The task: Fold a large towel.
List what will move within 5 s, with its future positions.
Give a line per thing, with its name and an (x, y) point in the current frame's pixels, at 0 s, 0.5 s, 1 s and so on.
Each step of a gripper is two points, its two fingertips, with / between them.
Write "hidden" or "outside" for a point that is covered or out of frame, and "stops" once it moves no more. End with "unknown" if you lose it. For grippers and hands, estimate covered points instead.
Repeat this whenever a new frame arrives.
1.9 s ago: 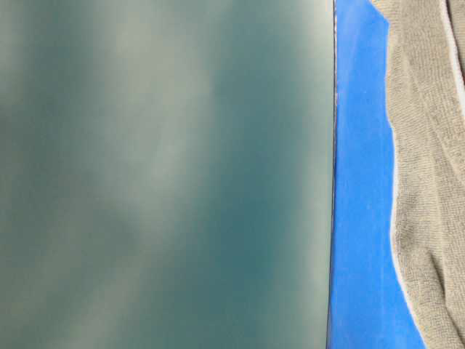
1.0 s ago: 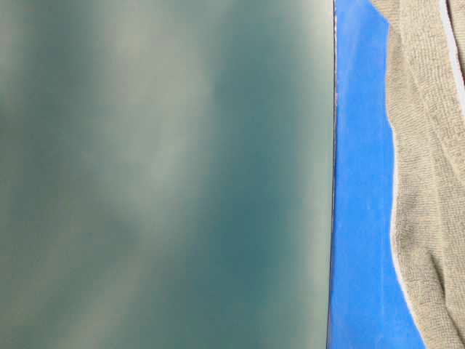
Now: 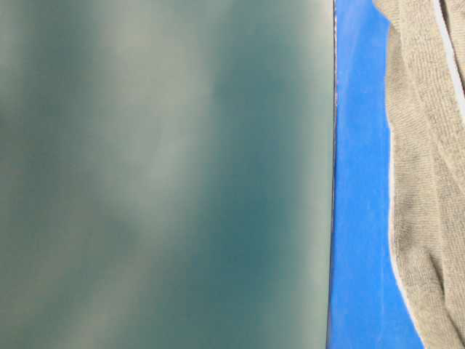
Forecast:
large beige towel: (428, 164) (387, 202) (201, 157) (184, 165) (167, 174) (197, 174) (227, 174) (298, 173) (320, 174) (358, 177) (411, 174)

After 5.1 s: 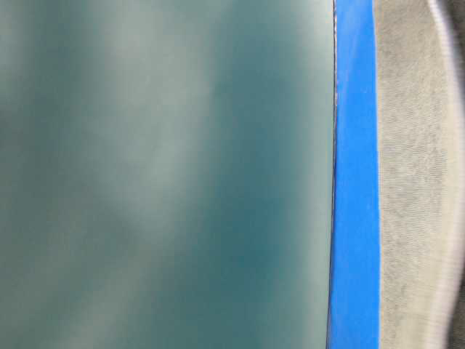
large beige towel: (422, 173) (422, 173) (422, 173) (422, 173) (422, 173) (422, 173) (420, 175) (372, 176) (309, 179) (261, 205) (243, 131)
right gripper: outside outside outside outside outside outside outside outside outside (119, 103)/(124, 98) (120, 119)/(124, 115)

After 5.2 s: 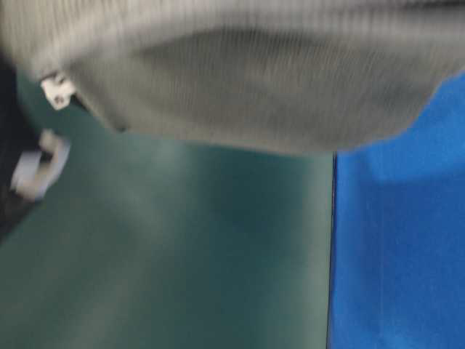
large beige towel: (243, 67) (236, 28) (312, 69) (394, 124) (401, 147) (407, 147) (407, 147) (407, 147) (407, 147) (389, 152) (388, 154)
left gripper: outside outside outside (462, 217)/(456, 209) (406, 295)/(383, 284) (216, 294)/(188, 295) (218, 271)/(210, 269) (319, 224)/(315, 221) (349, 214)/(346, 210) (306, 220)/(303, 215) (316, 241)/(313, 236)
right gripper: (121, 131)/(125, 127) (159, 72)/(164, 68) (209, 120)/(213, 116) (253, 179)/(257, 175) (248, 162)/(250, 159) (179, 92)/(182, 89) (200, 44)/(202, 40) (316, 80)/(319, 76) (347, 86)/(350, 81) (308, 88)/(311, 83) outside

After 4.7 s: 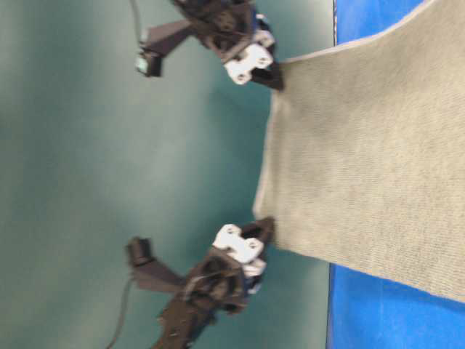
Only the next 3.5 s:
large beige towel: (376, 156) (397, 153) (418, 149) (430, 146) stops
left gripper: (273, 223)/(270, 219) (347, 254)/(343, 248) (421, 284)/(416, 278) (464, 302)/(459, 295) outside outside outside outside

